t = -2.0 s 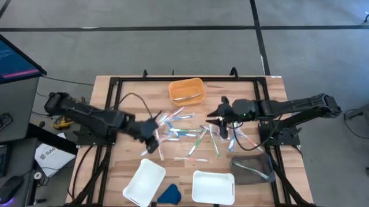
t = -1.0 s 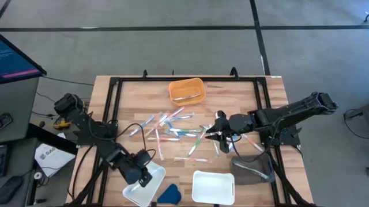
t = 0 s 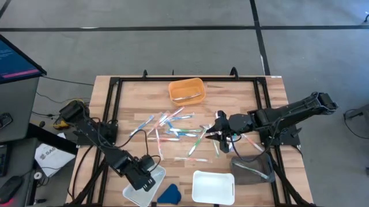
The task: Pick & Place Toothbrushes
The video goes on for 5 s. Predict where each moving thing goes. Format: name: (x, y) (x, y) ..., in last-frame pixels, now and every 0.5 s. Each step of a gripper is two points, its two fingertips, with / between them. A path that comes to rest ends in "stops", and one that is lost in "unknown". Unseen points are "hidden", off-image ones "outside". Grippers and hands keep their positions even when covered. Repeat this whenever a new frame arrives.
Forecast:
robot's left gripper: (151, 177)/(151, 177) (149, 178)/(150, 179) (145, 181)/(147, 184) (151, 170)/(152, 174) (162, 126)/(164, 130) (182, 107)/(183, 112) (180, 91)/(182, 95) (192, 82)/(193, 87) (191, 76)/(193, 80) (192, 79)/(194, 83) (195, 102)/(195, 107)
robot's right gripper: (206, 137)/(206, 133) (206, 137)/(206, 133) (206, 137)/(206, 133) (206, 137)/(206, 133) (206, 135)/(206, 130) (208, 115)/(209, 110) (204, 107)/(204, 102) (203, 89)/(203, 84) (197, 81)/(198, 76) (198, 86)/(199, 82) (201, 99)/(201, 94)

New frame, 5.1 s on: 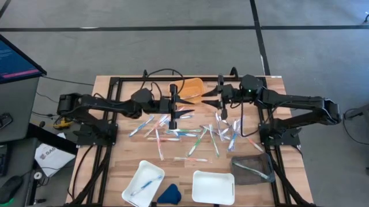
orange toothbrush: (171, 116) (171, 116) (171, 116) (171, 116) (171, 116) (171, 116) (171, 116) (171, 116) (172, 116) (175, 118) (180, 129)
robot's left gripper: (195, 104)/(195, 109) (186, 105)/(187, 109) (182, 117)/(183, 121) (179, 109)/(181, 112) (175, 108)/(177, 111) (173, 111)/(175, 114) (171, 113)/(173, 116) (171, 113)/(173, 115) (173, 113)/(173, 113) (176, 118)/(176, 118) (181, 131)/(182, 131)
robot's right gripper: (201, 101)/(201, 96) (202, 120)/(201, 116) (210, 134)/(209, 130) stops

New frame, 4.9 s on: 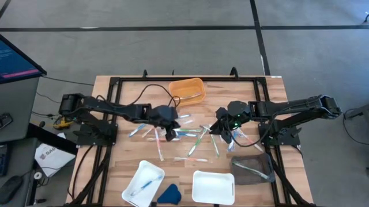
orange toothbrush: (179, 125) (184, 142) (190, 149) (195, 157) (206, 179) (212, 193) (214, 194) (215, 191) (215, 187) stops
robot's left gripper: (180, 127)/(180, 127) (184, 143)/(184, 143) (190, 143)/(189, 144) (191, 153)/(191, 154) (205, 181)/(204, 181) (211, 197)/(210, 197) (214, 194)/(213, 194) (215, 191)/(215, 191) (217, 186)/(217, 186) stops

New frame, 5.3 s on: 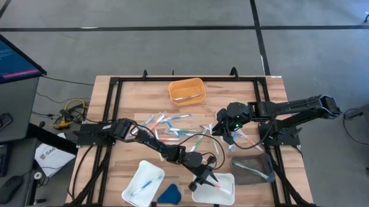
robot's left gripper: (217, 182)/(215, 186) (218, 184)/(216, 188) (214, 189)/(214, 189) (198, 165)/(198, 165) (175, 144)/(175, 144) (173, 149)/(173, 149) (171, 154)/(171, 154) stops
robot's right gripper: (212, 135)/(212, 131) (212, 135)/(212, 131) (219, 145)/(219, 141) (224, 165)/(222, 161) (230, 177)/(229, 173) (229, 187)/(229, 186) (232, 202)/(232, 202) (237, 194)/(237, 194) (236, 194)/(236, 194) stops

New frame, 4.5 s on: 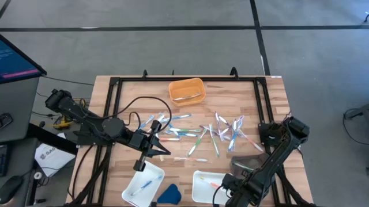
robot's right gripper: (235, 193)/(235, 193) (234, 194)/(234, 194) (232, 194)/(232, 194) (231, 192)/(231, 192) (229, 191)/(229, 191) (224, 186)/(224, 186) (219, 179)/(219, 179) (215, 174)/(215, 174) (211, 168)/(211, 168) (211, 161)/(211, 161) (208, 161)/(208, 161)

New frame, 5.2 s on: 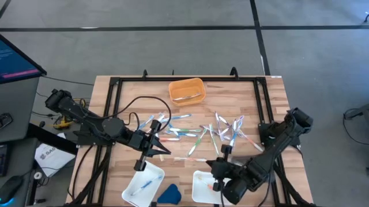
robot's right gripper: (207, 161)/(207, 161) (200, 176)/(200, 176) (201, 163)/(201, 163) (209, 143)/(209, 143) (216, 126)/(216, 126) (219, 114)/(219, 114) (222, 116)/(222, 116) (221, 117)/(221, 117) (220, 120)/(220, 120) (218, 122)/(218, 122) (217, 125)/(217, 125)

